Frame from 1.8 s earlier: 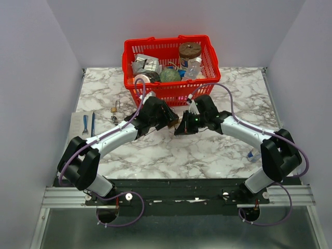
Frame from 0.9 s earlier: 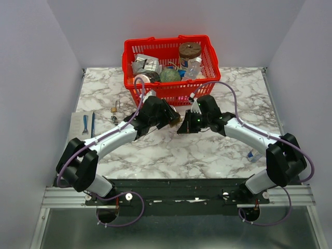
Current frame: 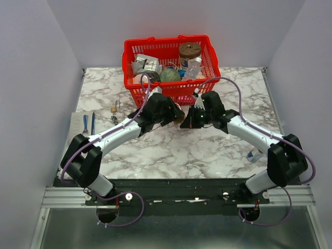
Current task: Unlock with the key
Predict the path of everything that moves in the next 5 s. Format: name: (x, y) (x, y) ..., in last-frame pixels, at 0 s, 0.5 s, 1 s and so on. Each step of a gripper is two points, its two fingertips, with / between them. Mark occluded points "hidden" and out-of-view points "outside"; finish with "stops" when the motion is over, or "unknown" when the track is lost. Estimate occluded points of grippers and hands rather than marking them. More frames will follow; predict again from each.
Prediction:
large brass padlock: (178, 115) (179, 114) (180, 108) (182, 104) (181, 107) (177, 118) (181, 128) (182, 131) (180, 131) (178, 129) (176, 126)
small silver key with ring: (181, 125) (182, 125) (182, 121) (183, 119) (182, 122) (177, 132) (175, 143) (174, 147) (174, 143) (173, 142) (171, 141)
robot's left gripper: (175, 119)/(184, 114) (176, 119)/(185, 114) (179, 113)/(186, 109) (180, 109)/(187, 106) (179, 113)/(187, 109) (173, 125)/(179, 122) (180, 132)/(182, 131) (180, 134)/(179, 134) (177, 131)/(180, 132) (175, 129)/(179, 130) (172, 129)/(177, 129)
robot's right gripper: (181, 125)/(181, 125) (182, 125)/(182, 125) (183, 120)/(183, 120) (183, 118)/(183, 118) (181, 120)/(185, 118) (183, 109)/(189, 105) (182, 109)/(185, 102) (182, 118)/(183, 111) (179, 116)/(186, 111) (186, 126)/(194, 123) (186, 125)/(194, 121)

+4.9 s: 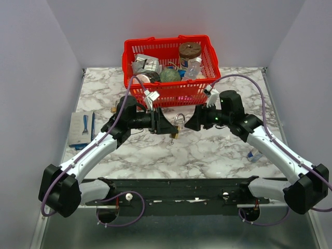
large brass padlock: (177, 127) (175, 125) (175, 125) (177, 126) (170, 126) (153, 127) (127, 139) (122, 142) (117, 143) stops
small silver key with ring: (172, 142) (171, 139) (173, 139) (179, 140) (174, 139) (163, 136) hidden (120, 152) (118, 152) (117, 153) hidden
robot's left gripper: (174, 129)/(178, 130) (170, 129)/(176, 129) (173, 126)/(178, 126) (177, 127)/(181, 127) (172, 128)/(179, 128) (151, 129)/(160, 126) (124, 141)/(135, 138) (118, 143)/(129, 142) (113, 144)/(125, 144) stops
robot's right gripper: (185, 125)/(194, 122) (184, 121)/(192, 119) (176, 122)/(184, 120) (168, 120)/(175, 118) (167, 120)/(175, 117) (173, 125)/(182, 122) (175, 126)/(184, 123) (177, 128)/(186, 125) (178, 127)/(188, 124) (180, 128)/(190, 125) (182, 131)/(192, 128)

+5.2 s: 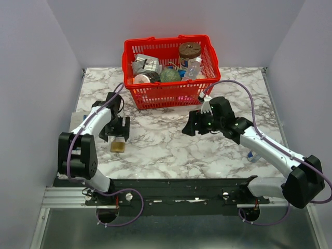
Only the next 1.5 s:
robot's left gripper: (109, 141)/(125, 140) (93, 115)/(113, 112) (74, 109)/(97, 104) (77, 109)/(99, 104)
robot's right gripper: (182, 131)/(193, 128) (192, 125)/(203, 123) (209, 115)/(223, 113) (211, 119)/(225, 117)

